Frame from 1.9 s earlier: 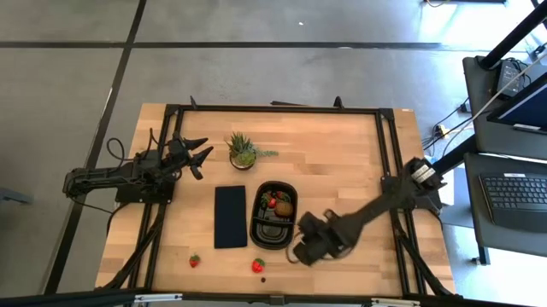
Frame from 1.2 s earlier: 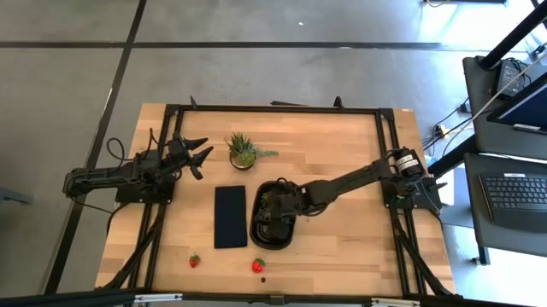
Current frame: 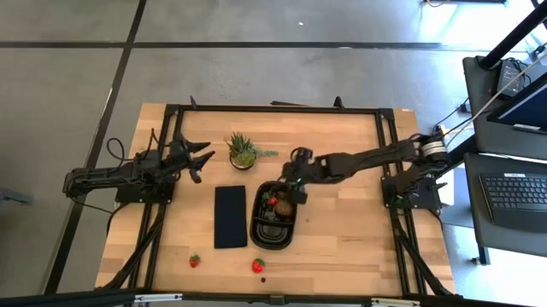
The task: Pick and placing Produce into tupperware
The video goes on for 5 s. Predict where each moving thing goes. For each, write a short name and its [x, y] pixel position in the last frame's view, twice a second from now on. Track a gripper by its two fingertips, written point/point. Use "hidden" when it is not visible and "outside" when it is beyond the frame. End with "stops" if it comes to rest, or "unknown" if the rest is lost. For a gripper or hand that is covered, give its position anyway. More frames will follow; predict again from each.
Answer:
robot's left gripper: [212, 144]/[215, 151] [211, 141]/[215, 156] [218, 168]/[215, 187] [215, 212]/[205, 230] [207, 239]/[204, 258] [194, 253]/[205, 265] [190, 255]/[203, 265] stops
robot's right gripper: [285, 184]/[288, 168] [314, 166]/[320, 152] [320, 169]/[325, 156] stops

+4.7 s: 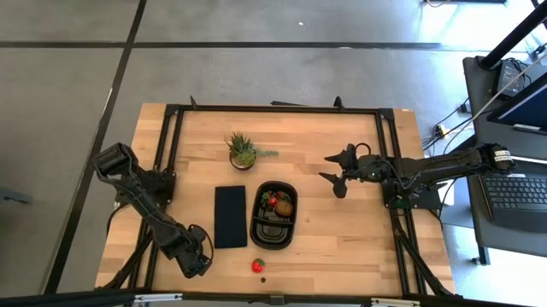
robot's left gripper: [187, 255]/[200, 265] [187, 255]/[200, 265] [187, 255]/[199, 263] [188, 256]/[197, 262] [190, 257]/[196, 262] [205, 250]/[210, 255] [259, 207]/[261, 214] [264, 199]/[267, 207] [264, 199]/[268, 207] [273, 204]/[275, 215] [282, 215]/[279, 234]

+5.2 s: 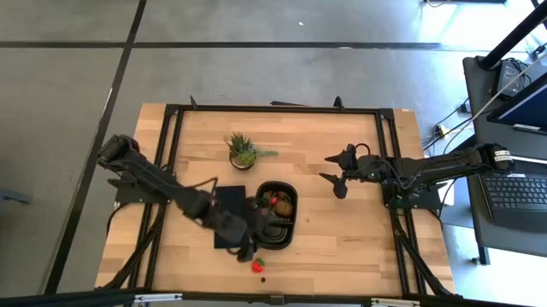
large strawberry: [258, 265] [258, 265] hidden hidden hidden hidden hidden hidden hidden hidden [260, 254]
robot's left gripper: [272, 222]/[271, 243] [257, 237]/[266, 255] [254, 255]/[268, 269] [254, 256]/[269, 269] [251, 259]/[265, 272] [249, 261]/[263, 273] [250, 261]/[264, 273] [251, 259]/[265, 271] [253, 257]/[267, 269] [254, 258]/[263, 265] [259, 251]/[266, 259]

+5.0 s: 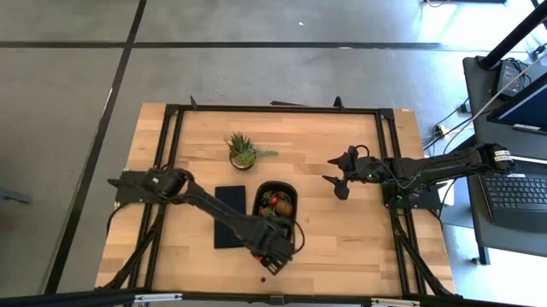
large strawberry: [260, 254] hidden hidden hidden hidden [273, 213] stops
robot's left gripper: [259, 251]/[266, 259] [276, 210]/[282, 219] [278, 204]/[284, 213] [279, 205]/[286, 215] [278, 208]/[286, 220] [270, 223]/[273, 240] [270, 258]/[270, 277] [264, 267]/[266, 286] [255, 267]/[257, 285] [255, 269]/[253, 288] [260, 263]/[256, 281]

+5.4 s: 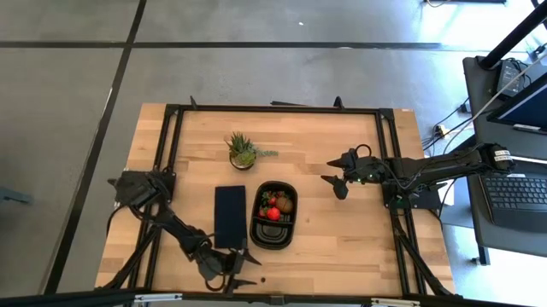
small dark berry: [263, 280] [263, 280] [263, 280] [263, 280] [263, 280] [263, 279] [263, 274] [264, 272] [263, 272] [260, 269] [268, 245]
robot's left gripper: [262, 265]/[258, 283] [268, 269]/[264, 286] [271, 270]/[267, 287] [270, 271]/[267, 288] [267, 269]/[265, 286] [266, 271]/[265, 283] [265, 272]/[265, 279] [265, 273]/[265, 276] [266, 273]/[265, 276] [264, 269]/[264, 271] [273, 246]/[273, 249]

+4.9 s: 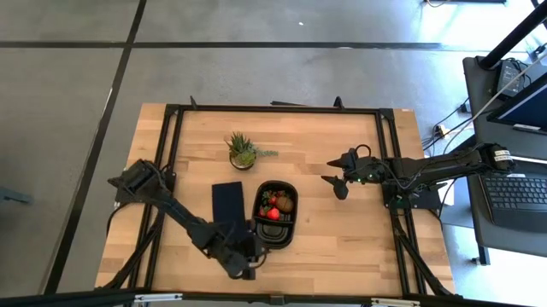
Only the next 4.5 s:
small dark berry: [266, 250] [279, 224] hidden hidden hidden hidden hidden hidden hidden hidden
robot's left gripper: [271, 249]/[271, 251] [281, 222]/[282, 224] [284, 214]/[285, 219] [280, 205]/[282, 212] [275, 174]/[276, 182] [246, 155]/[246, 160] [235, 158]/[235, 162] [229, 160]/[229, 162] [224, 159]/[224, 160] [216, 156]/[216, 157]
robot's right gripper: [321, 177]/[326, 164] [321, 177]/[327, 164] [322, 178]/[327, 164] [322, 178]/[327, 164] [326, 161]/[332, 146] [346, 147]/[354, 133] [355, 148]/[362, 135] [353, 149]/[360, 136] [354, 146]/[363, 134] [355, 145]/[364, 132]

